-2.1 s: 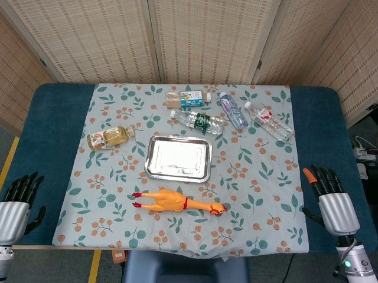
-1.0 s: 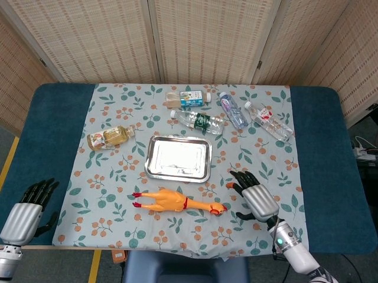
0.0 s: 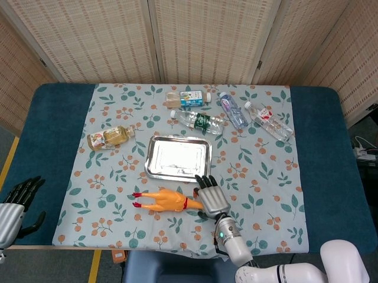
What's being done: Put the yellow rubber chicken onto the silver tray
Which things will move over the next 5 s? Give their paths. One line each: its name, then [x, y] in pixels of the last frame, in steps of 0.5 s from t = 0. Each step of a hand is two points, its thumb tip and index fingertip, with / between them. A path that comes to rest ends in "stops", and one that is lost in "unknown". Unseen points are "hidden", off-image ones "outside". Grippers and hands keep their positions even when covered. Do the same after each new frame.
yellow rubber chicken: [177, 202] [176, 203] [173, 201] [170, 190] [164, 187] [159, 187] [154, 185] [152, 183] [153, 182] [155, 183] [158, 187]
left robot hand: [44, 212]/[45, 180] [44, 211]/[44, 180] [45, 211]/[45, 179] [59, 213]/[61, 181] [99, 216]/[104, 181] [130, 206]/[136, 171] [145, 199]/[149, 165] [144, 192]/[148, 167] [143, 191]/[147, 170] [144, 192]/[147, 170] [147, 202]/[153, 168]
right robot hand: [199, 213]/[196, 190] [199, 210]/[197, 197] [197, 206]/[197, 197] [195, 198]/[196, 189] [191, 195]/[192, 186] [184, 194]/[185, 185] [179, 192]/[180, 183] [178, 189]/[179, 181] [179, 189]/[180, 180] [181, 189]/[182, 181] [183, 191]/[184, 182]

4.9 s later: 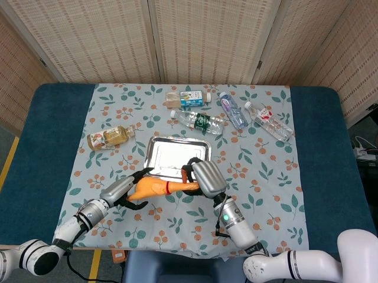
yellow rubber chicken: [158, 187] [157, 186] [158, 185] [157, 184] [160, 185] [167, 183] [181, 169] [180, 155] [176, 160] [186, 165] [189, 165]
left robot hand: [147, 202]/[153, 169] [147, 200]/[152, 165] [148, 197]/[152, 165] [147, 192]/[152, 171] [149, 196]/[154, 165] [146, 195]/[151, 159] [131, 190]/[135, 154] [98, 185]/[101, 152] [95, 190]/[99, 158] stops
right robot hand: [183, 190]/[184, 182] [182, 191]/[184, 183] [182, 191]/[184, 183] [182, 191]/[185, 183] [184, 192]/[186, 184] [191, 190]/[193, 182] [204, 178]/[206, 170] [201, 166]/[205, 159] [195, 170]/[198, 163] [205, 173]/[207, 154] [208, 172]/[204, 137]

